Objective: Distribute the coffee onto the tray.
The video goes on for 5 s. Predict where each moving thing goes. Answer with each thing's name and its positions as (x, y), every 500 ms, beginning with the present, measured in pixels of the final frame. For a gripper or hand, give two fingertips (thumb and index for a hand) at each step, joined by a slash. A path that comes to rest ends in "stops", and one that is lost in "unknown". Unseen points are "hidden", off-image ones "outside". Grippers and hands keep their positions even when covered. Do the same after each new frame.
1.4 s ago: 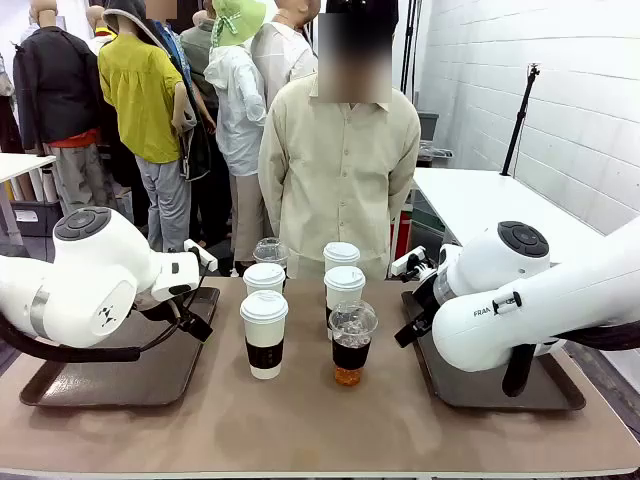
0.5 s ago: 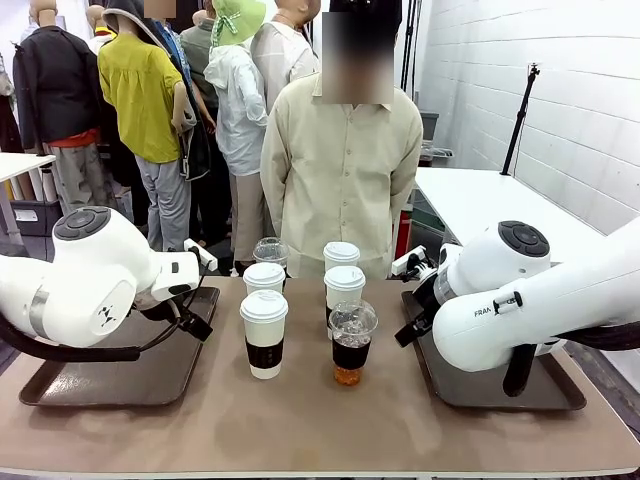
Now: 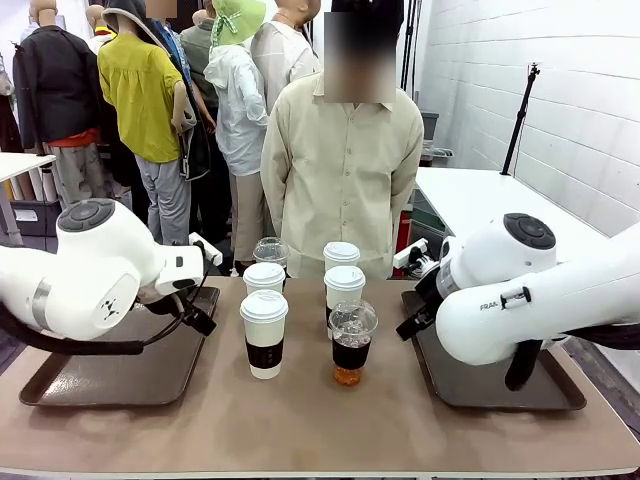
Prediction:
white lidded coffee cup with black sleeve: (344, 303) (344, 303) (344, 303) (344, 303) (344, 303) (344, 303) (344, 303) (344, 303) (344, 303) (346, 302) (373, 266)
hand on the right: outside outside outside outside outside outside outside outside (372, 270)/(379, 281) (351, 293)/(360, 312) (372, 260)/(380, 277)
robot's left gripper: (216, 338)/(187, 316) (212, 296)/(182, 272) (214, 275)/(184, 250) (225, 276)/(198, 253) (217, 272)/(201, 248) (222, 267)/(208, 244) stops
robot's right gripper: (430, 315)/(400, 334) (430, 281)/(400, 300) (423, 264)/(395, 285) (419, 261)/(394, 281) (421, 256)/(404, 275) (423, 255)/(409, 273) stops

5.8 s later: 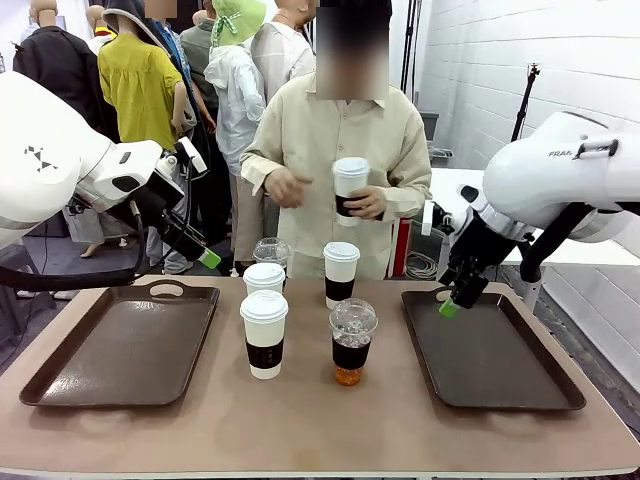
white lidded coffee cup with black sleeve: (351, 190) (314, 198) (287, 206) (205, 221) (123, 268) (81, 313) (74, 326) stops
hand on the left: (311, 181)/(301, 202) (318, 166)/(310, 185) (297, 177)/(286, 194) (219, 198)/(202, 210) (142, 241)/(105, 246) (100, 282)/(45, 283) (115, 281)/(65, 278) (160, 245)/(131, 243) outside outside outside
hand on the right: (352, 187)/(348, 195) (316, 192)/(308, 198) (330, 212)/(326, 220) outside outside outside outside outside outside outside outside
robot's right gripper: (442, 283)/(441, 310) (439, 304)/(448, 333) (433, 313)/(439, 340) (433, 313)/(439, 341) (417, 311)/(421, 338) (396, 322)/(402, 349) (387, 330)/(396, 354) (378, 327)/(385, 353) (370, 328)/(378, 354) (363, 328)/(372, 354) (356, 332)/(365, 356)

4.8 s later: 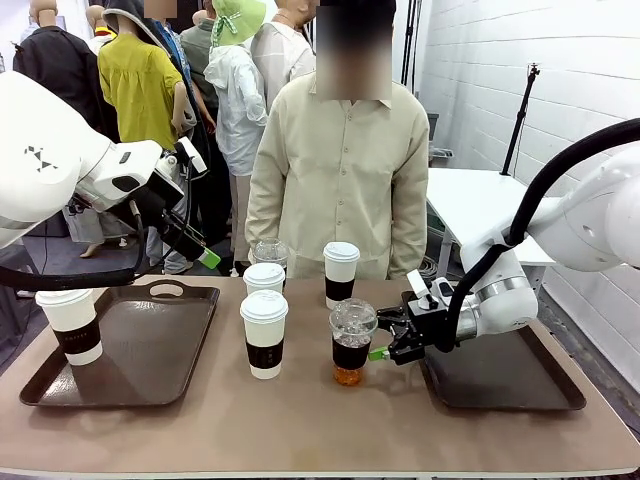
white lidded coffee cup with black sleeve: (264, 333) (264, 333) (264, 333) (264, 333) (264, 333) (264, 333) (263, 331) (260, 325) (217, 282) (146, 265) (105, 279)
clear plastic cup of iced coffee: (351, 340) (351, 340) (351, 340) (348, 338) (355, 332) (399, 318) (441, 317) (468, 336) (472, 345) stops
hand on the left: outside outside outside (177, 242)/(160, 249) (229, 254)/(195, 282) (268, 274)/(238, 304) (285, 285)/(262, 312) (277, 279)/(261, 305) (237, 240)/(215, 254) (167, 237)/(129, 240) (129, 255)/(75, 258)
robot's right gripper: (360, 330)/(368, 355) (350, 333)/(361, 358) (343, 337)/(356, 360) (341, 342)/(351, 359) (344, 339)/(354, 355) (391, 312)/(399, 328) (439, 321)/(446, 338) (463, 339)/(469, 360) (464, 346)/(471, 367) stops

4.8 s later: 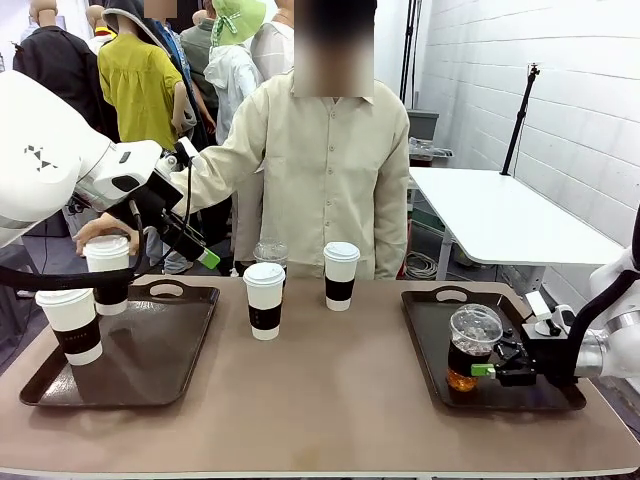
white lidded coffee cup with black sleeve: (109, 274) (99, 287) stops
hand on the left: (133, 251)/(79, 253) (122, 262)/(68, 265) (137, 246)/(101, 245) (223, 260)/(202, 264) (248, 266)/(236, 274) (253, 268)/(246, 277) (254, 267)/(247, 277) (251, 274)/(240, 281) (255, 258)/(233, 267) (269, 252)/(245, 266) (277, 255)/(257, 271)
robot's right gripper: (462, 344)/(470, 369) (463, 343)/(472, 368) (474, 346)/(482, 370) (493, 352)/(500, 376) (493, 352)/(500, 376) (497, 347)/(504, 370) (507, 331)/(513, 352) (494, 316)/(502, 335) (471, 307)/(481, 326) (452, 297)/(460, 317) (435, 291)/(440, 309)

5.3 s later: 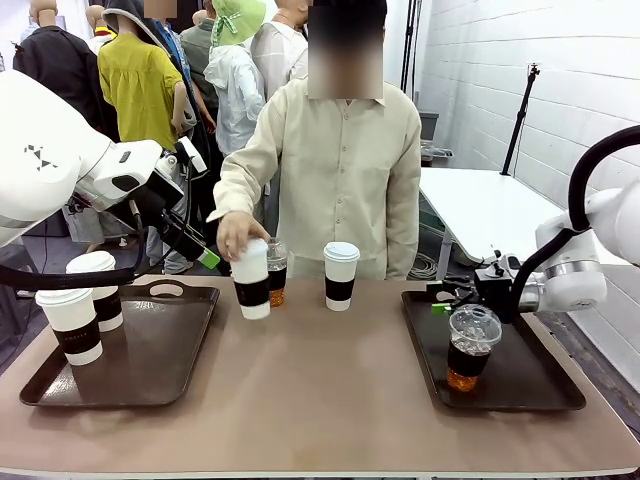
white lidded coffee cup with black sleeve: (251, 278) (178, 266) (133, 260) (127, 265) (121, 270) stops
white lidded coffee cup with black sleeve: (340, 275) (340, 275) (340, 275) (340, 275) (340, 275) (340, 275) (340, 275) (340, 275) (340, 274) (333, 265) (316, 244)
hand on the left: (269, 239)/(243, 254) (198, 236)/(164, 241) (159, 236)/(125, 236) (171, 243)/(143, 243) (182, 249)/(162, 250) (229, 261)/(213, 262) (249, 274)/(235, 279) outside (255, 274)/(246, 281) (266, 255)/(257, 265) (291, 223)/(283, 236)
hand on the right: outside outside outside outside outside outside outside (369, 253)/(380, 264) (343, 259)/(358, 271) (332, 253)/(341, 270) (317, 232)/(320, 248)
robot's right gripper: (427, 290)/(432, 309) (412, 281)/(417, 300) (403, 277)/(407, 294) (398, 271)/(401, 287) stops

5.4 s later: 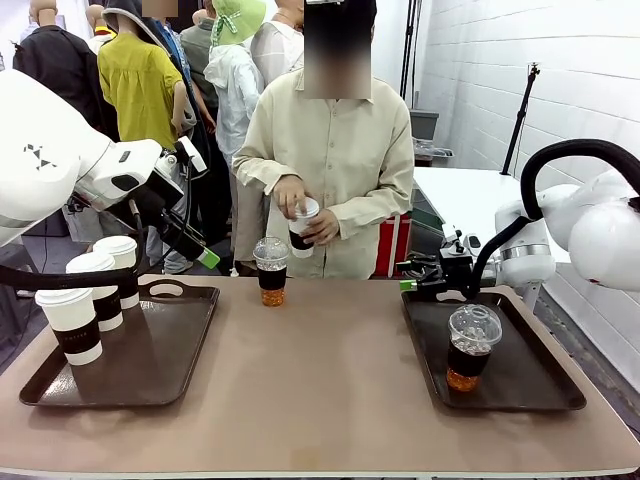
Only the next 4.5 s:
white lidded coffee cup with black sleeve: (303, 227) (244, 245) (185, 262) (164, 277) (152, 290) (145, 298) stops
hand on the left: (311, 197)/(303, 213) (258, 215)/(240, 226) (205, 233)/(178, 238) (180, 240)/(151, 242) (163, 244)/(134, 242) (189, 253)/(161, 248) (248, 266)/(228, 264) (255, 273)/(245, 279) (256, 275)/(249, 281) outside
hand on the right: (305, 215)/(303, 231) (335, 244)/(337, 256) (364, 273)/(371, 281) outside outside outside outside outside outside outside
robot's right gripper: (397, 270)/(400, 286) (397, 270)/(400, 286) (397, 270)/(400, 286) (384, 270)/(388, 286) (359, 270)/(361, 287) (340, 268)/(341, 284) (332, 267)/(332, 282) (332, 266)/(331, 281) (332, 267)/(331, 281) (322, 271)/(320, 285)

